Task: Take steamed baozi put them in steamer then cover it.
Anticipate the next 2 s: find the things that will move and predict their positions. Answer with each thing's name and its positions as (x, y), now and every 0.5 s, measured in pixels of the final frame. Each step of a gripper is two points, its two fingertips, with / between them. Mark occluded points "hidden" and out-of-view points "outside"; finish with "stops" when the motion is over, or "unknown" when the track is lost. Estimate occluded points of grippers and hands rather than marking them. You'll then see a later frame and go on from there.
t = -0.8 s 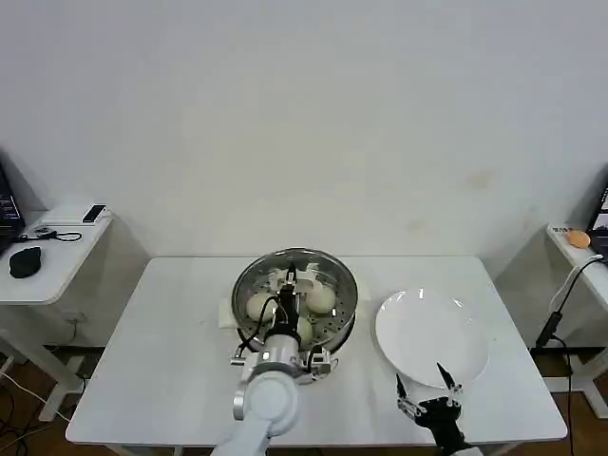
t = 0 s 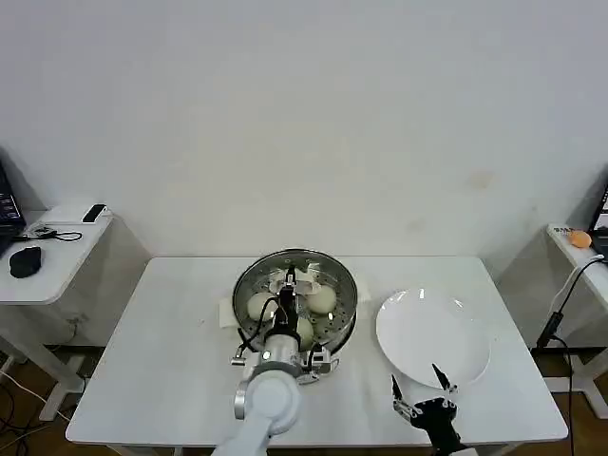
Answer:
robot's left gripper: (299, 259)/(301, 283) (300, 262)/(304, 286) (293, 268)/(301, 293) (221, 288)/(250, 309) (130, 333)/(172, 334)

